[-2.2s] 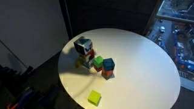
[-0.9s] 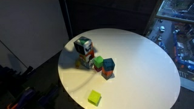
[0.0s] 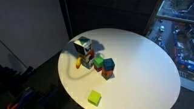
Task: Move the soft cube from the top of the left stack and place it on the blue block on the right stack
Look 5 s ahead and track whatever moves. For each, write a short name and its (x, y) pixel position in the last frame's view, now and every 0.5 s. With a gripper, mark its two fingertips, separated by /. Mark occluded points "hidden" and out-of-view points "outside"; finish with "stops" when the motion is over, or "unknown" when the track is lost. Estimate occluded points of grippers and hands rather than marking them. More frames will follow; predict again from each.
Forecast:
gripper: outside (83, 7)/(69, 5) (88, 17)/(74, 14) (87, 28)/(73, 24) (86, 32)/(74, 28) (86, 32)/(74, 28) (88, 35)/(75, 31) (88, 40)/(76, 36) (90, 43)/(79, 39) (89, 50)/(80, 46) (88, 49)/(82, 46)

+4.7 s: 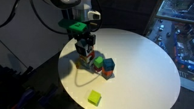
white patterned soft cube with green triangle: (84, 47) (84, 45) (86, 43) (91, 43) (95, 43) (100, 46) (104, 50) (107, 52) (108, 53) (110, 54) (110, 54)
gripper: (89, 50)/(81, 46) (88, 48)/(83, 46) (88, 45)/(84, 44) (94, 45)/(90, 43) (98, 46)/(95, 43) (101, 49)/(98, 46) (105, 53)/(102, 51) (109, 54)/(106, 52) (112, 56)/(109, 53) stops

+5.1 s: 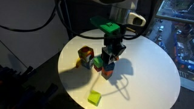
gripper: (111, 57)/(108, 55) (110, 58)/(108, 56) (111, 60)/(107, 57) (114, 62)/(105, 53) (114, 61)/(105, 52) (115, 58)/(105, 48) (115, 49)/(105, 40) (108, 34)/(97, 28) (99, 30)/(87, 26) (91, 23)/(78, 20) (82, 16)/(70, 12)

